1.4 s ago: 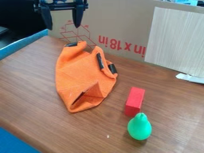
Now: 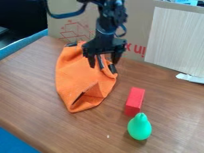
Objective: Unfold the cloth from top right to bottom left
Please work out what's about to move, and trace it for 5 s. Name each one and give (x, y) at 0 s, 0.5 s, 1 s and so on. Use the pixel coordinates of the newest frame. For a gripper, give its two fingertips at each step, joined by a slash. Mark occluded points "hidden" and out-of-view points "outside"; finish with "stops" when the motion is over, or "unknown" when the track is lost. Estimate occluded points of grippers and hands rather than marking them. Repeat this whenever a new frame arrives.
orange cloth with black tape: (84, 77) (84, 77) (84, 77) (84, 77) (84, 77) (82, 76) (77, 75) (58, 77) (49, 78) (44, 79) (42, 79)
blue cube: hidden hidden hidden hidden hidden (86, 66) (86, 66) (86, 66) (85, 66) (82, 66) (81, 66)
black robot gripper: (92, 68)/(115, 64) (96, 70)/(118, 68) (97, 69)/(113, 69) (97, 70)/(104, 70) (90, 55)/(95, 55) (56, 55)/(62, 54) (24, 58)/(30, 58) (3, 61)/(5, 61) outside outside outside

